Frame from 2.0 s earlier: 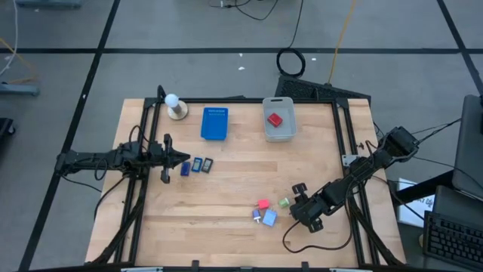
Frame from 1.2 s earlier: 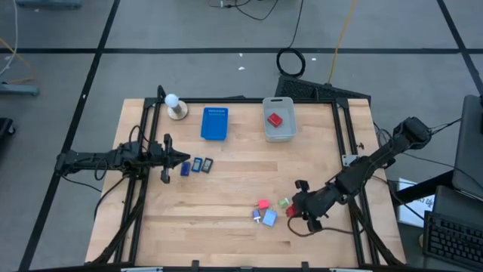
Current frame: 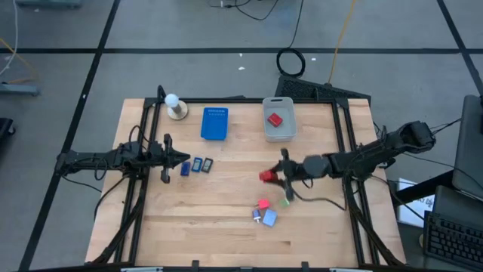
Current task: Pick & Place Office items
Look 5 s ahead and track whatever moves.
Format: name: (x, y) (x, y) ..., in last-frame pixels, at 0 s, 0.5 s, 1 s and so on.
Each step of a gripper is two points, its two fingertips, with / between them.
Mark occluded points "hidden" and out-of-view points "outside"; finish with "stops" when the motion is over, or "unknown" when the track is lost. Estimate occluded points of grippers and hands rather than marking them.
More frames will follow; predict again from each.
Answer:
red charger: (267, 176) (269, 142) (275, 115) (274, 110) (275, 119) (275, 125) (275, 127) stops
robot's right gripper: (263, 177)/(263, 171) (264, 132)/(267, 127) (272, 116)/(275, 111) (270, 113)/(274, 109) (270, 124)/(273, 120) (272, 127)/(275, 123) (272, 128)/(275, 124) (272, 129)/(274, 125) (269, 128)/(273, 122) (268, 123)/(272, 116) (263, 151)/(262, 142)

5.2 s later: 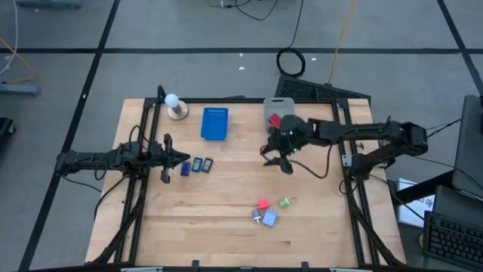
robot's right gripper: (263, 164)/(261, 154) (272, 188)/(268, 179) (268, 200)/(263, 191) (268, 203)/(266, 190) (281, 209)/(278, 196) (283, 207)/(281, 195) (283, 209)/(280, 197) stops

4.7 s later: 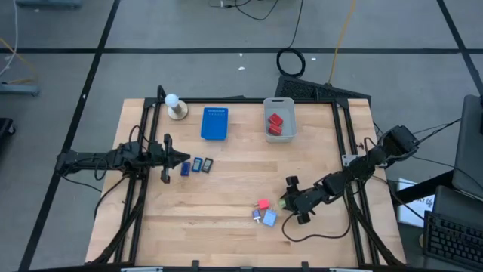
green charger: (283, 203) (283, 203) (283, 203) (283, 203) (284, 203) (284, 201) (286, 199) (289, 199) (292, 200) (292, 185) (293, 169)
robot's right gripper: (282, 207)/(280, 198) (282, 207)/(280, 200) (281, 206)/(280, 199) (281, 206)/(280, 199) (280, 206)/(278, 199) (281, 205)/(279, 198) (283, 203)/(281, 195) (289, 206)/(286, 199) (291, 204)/(289, 196) (293, 190)/(291, 182) (290, 173)/(289, 166)

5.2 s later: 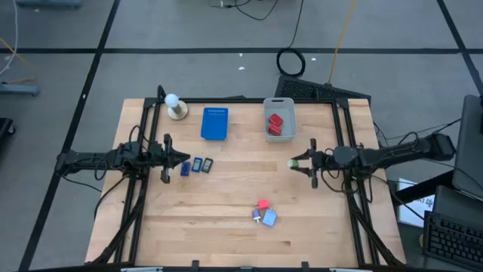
green charger: (293, 163) (297, 147) (298, 135) (291, 124) (282, 113) hidden hidden hidden (275, 116) stops
robot's right gripper: (291, 165)/(291, 158) (294, 148)/(295, 141) (296, 136)/(299, 130) (288, 128)/(291, 122) (271, 110)/(275, 105) (269, 112)/(272, 108) (269, 114)/(272, 110) (268, 116)/(273, 111) (266, 111)/(271, 103) (278, 154)/(278, 144) (300, 193)/(294, 182)

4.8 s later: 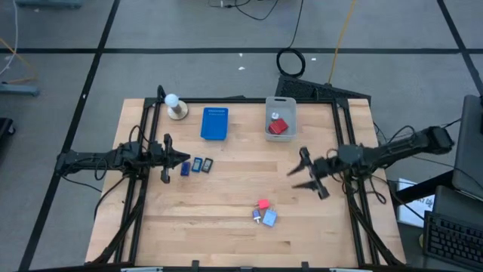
robot's right gripper: (293, 185)/(288, 175) (304, 191)/(299, 181) (312, 190)/(307, 181) (316, 196)/(310, 187) (317, 196)/(311, 186) (317, 185)/(313, 174) (278, 184)/(278, 171) (268, 195)/(267, 182) (271, 214)/(269, 201) (272, 249)/(267, 236) (275, 229)/(275, 217)

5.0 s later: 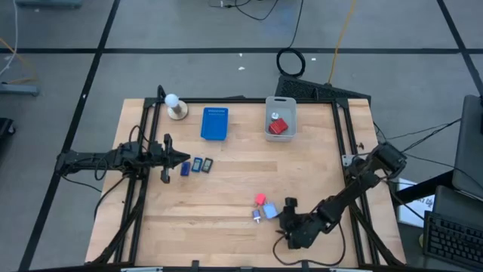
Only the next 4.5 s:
robot's right gripper: (275, 229)/(275, 217) (274, 216)/(276, 204) (270, 210)/(273, 197) (268, 209)/(272, 192) (265, 212)/(269, 196) stops

